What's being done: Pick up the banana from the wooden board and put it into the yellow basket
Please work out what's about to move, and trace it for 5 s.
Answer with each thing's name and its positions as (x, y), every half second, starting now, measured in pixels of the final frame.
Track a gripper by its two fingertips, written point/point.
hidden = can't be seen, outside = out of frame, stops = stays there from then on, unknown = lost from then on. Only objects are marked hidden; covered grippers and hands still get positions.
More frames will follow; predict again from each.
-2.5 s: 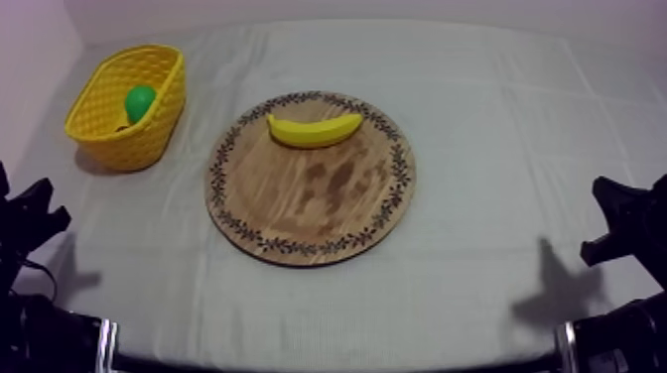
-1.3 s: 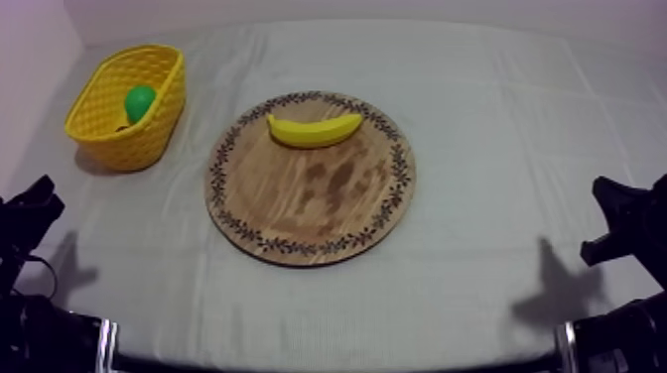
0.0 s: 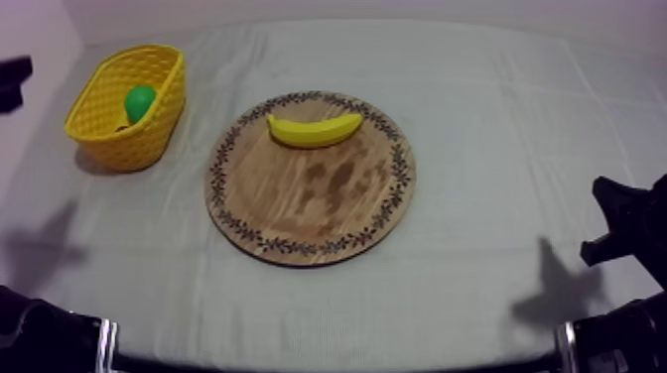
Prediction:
robot's left gripper: (25, 70)/(25, 70) outside outside (253, 33)/(253, 33) (280, 50)/(280, 50) (269, 45)/(276, 65) (256, 50)/(262, 91) (255, 77)/(257, 121) (279, 102)/(282, 142) (299, 117)/(304, 152) (304, 122)/(308, 154)

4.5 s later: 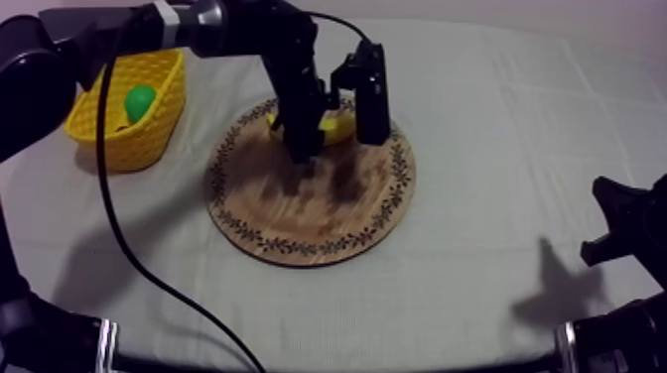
yellow banana: (315, 131) (315, 130) (315, 120) (273, 95) (202, 65) (132, 34) (107, 45) (113, 78) (116, 86) (134, 96) (138, 107)
robot's left gripper: (300, 117)/(305, 153) (304, 121)/(309, 153) (305, 121)/(308, 142) (281, 87)/(286, 108) (188, 47)/(199, 68) outside/(131, 7) (100, 38)/(121, 43) (103, 67)/(123, 71) (97, 71)/(127, 75) (95, 55)/(123, 58) (58, 31)/(67, 32)

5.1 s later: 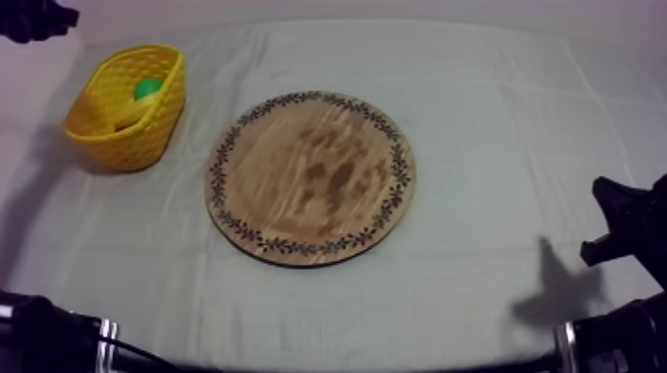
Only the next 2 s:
robot's left gripper: (49, 32)/(55, 33) (15, 81)/(15, 81) (19, 155)/(19, 155) (39, 194)/(39, 194) (41, 191)/(41, 191)

